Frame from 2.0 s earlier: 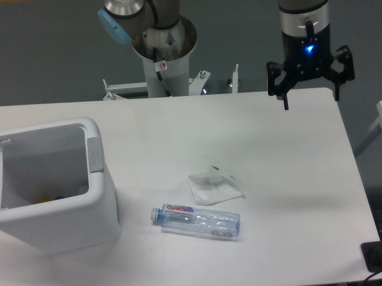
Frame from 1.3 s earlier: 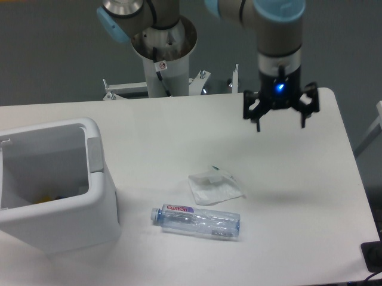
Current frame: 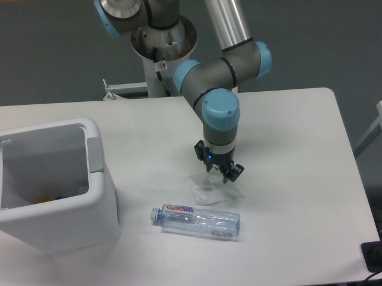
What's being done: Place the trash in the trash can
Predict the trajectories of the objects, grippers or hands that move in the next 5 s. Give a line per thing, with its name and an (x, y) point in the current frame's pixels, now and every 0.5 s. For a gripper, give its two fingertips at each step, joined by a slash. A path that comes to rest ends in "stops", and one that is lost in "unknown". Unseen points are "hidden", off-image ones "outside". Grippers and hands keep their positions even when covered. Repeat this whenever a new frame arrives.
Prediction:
white plastic wrapper: (215, 187) (215, 189) (218, 191) (219, 185) (219, 178) (172, 172) (87, 166) (37, 175) (53, 198) stops
gripper: (227, 181)/(210, 170) (217, 176)/(217, 176) (218, 176)/(218, 176) (222, 171)/(222, 171) (221, 155)/(221, 155) (184, 125)/(184, 125) (40, 118)/(40, 118) (38, 136)/outside (58, 129)/(6, 105) (215, 144)/(181, 156) (242, 184)/(218, 205)

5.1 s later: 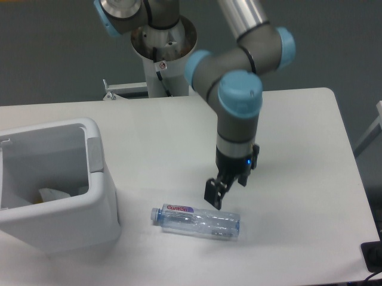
clear plastic water bottle: (197, 222) (197, 222) (197, 222) (198, 220) (202, 211) (213, 206) (223, 201) (139, 188) (55, 176) (40, 175) (45, 178)
gripper: (242, 188)/(218, 210) (243, 203)/(224, 226) (243, 210)/(227, 235) (236, 214)/(220, 239) (233, 219)/(222, 236) (236, 221)/(225, 237) (262, 212)/(245, 227) (177, 191)/(141, 198) (59, 191)/(18, 191) (63, 173)/outside (250, 162)/(200, 180)

